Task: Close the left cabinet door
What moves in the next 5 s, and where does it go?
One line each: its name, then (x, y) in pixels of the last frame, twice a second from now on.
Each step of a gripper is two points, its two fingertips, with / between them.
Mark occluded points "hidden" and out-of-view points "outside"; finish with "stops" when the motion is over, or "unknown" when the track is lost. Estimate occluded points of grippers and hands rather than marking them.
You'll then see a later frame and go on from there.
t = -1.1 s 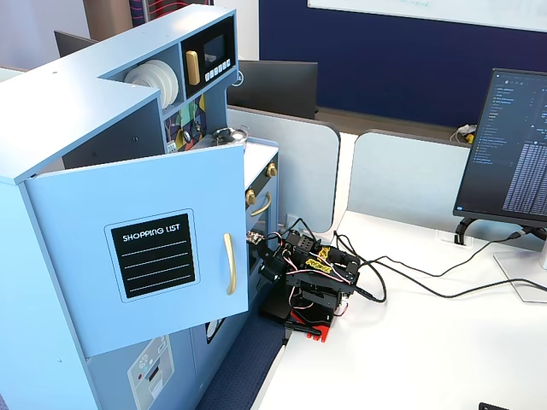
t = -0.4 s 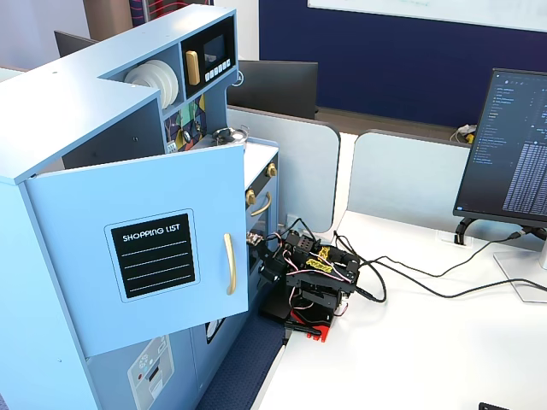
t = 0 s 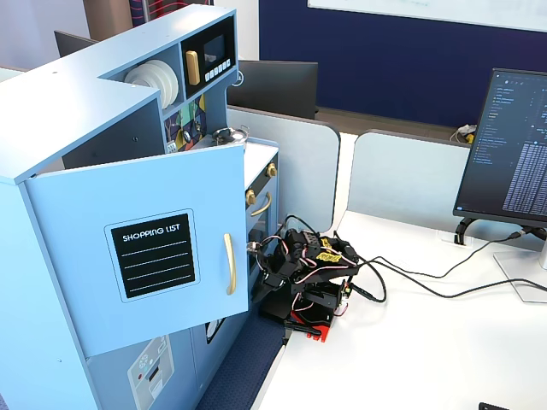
light blue cabinet door with shopping list board: (147, 245) (147, 245) (147, 245) (147, 245) (138, 238) (127, 228) (110, 222) stops
black robot gripper: (250, 299)/(254, 302) (250, 284)/(257, 292) (267, 278)/(278, 284) (268, 299)/(281, 305) (234, 285)/(244, 292) (193, 261)/(199, 270) (184, 232)/(186, 240) (206, 238)/(209, 243) (241, 268)/(244, 271) (256, 284)/(258, 286) (256, 286)/(259, 288)

